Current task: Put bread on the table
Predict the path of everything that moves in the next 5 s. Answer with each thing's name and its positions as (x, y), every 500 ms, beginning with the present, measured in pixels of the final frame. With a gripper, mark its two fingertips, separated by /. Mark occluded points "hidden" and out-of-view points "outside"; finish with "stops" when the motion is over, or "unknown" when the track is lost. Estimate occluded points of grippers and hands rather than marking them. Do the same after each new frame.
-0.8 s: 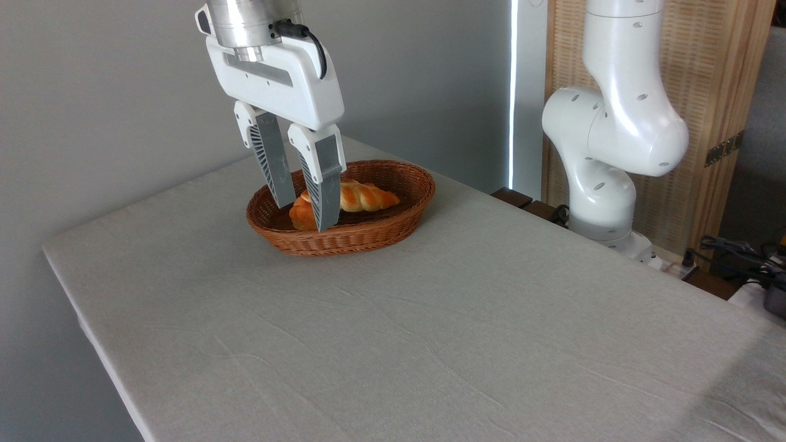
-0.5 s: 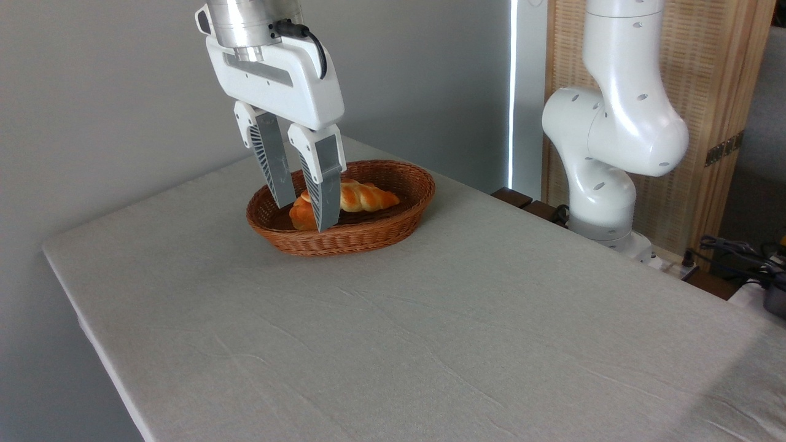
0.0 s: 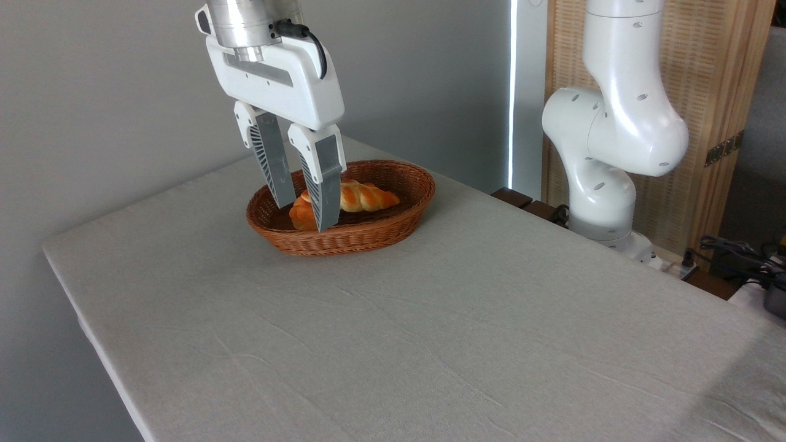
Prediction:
braided golden bread loaf: (350, 196) (350, 196) (350, 196) (350, 196) (350, 196) (350, 196) (350, 196) (350, 198) (348, 198) (342, 191) (324, 181)
robot gripper: (284, 206)/(325, 230) (281, 201)/(321, 226) (278, 195)/(317, 222) (298, 187)/(327, 212) (319, 180)/(337, 202) (339, 172)/(348, 192) (348, 182)/(355, 201) (346, 190)/(354, 210) (346, 193)/(351, 207) (340, 187)/(345, 199) (321, 176)/(329, 188)

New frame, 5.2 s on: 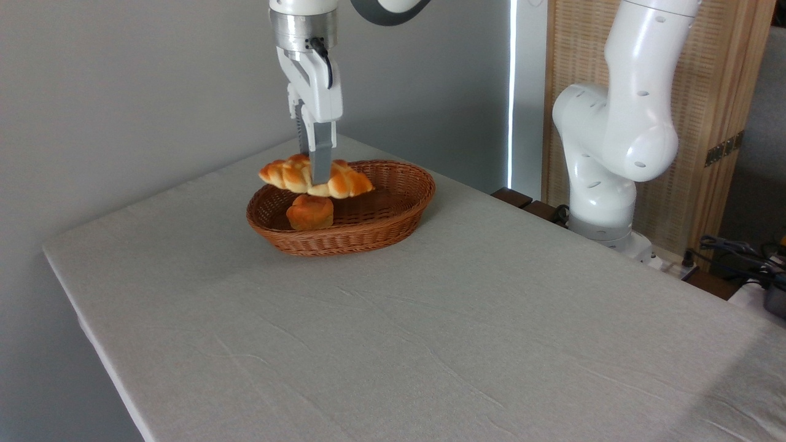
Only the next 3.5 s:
braided golden bread loaf: (316, 177) (286, 259) (281, 306) (274, 316) (275, 318) stops
robot gripper: (311, 171)/(321, 184) (281, 252)/(291, 266) (278, 300)/(286, 314) (269, 292)/(290, 320) (270, 259)/(298, 288) (272, 226)/(306, 255) (273, 201)/(314, 229) (275, 203)/(317, 231)

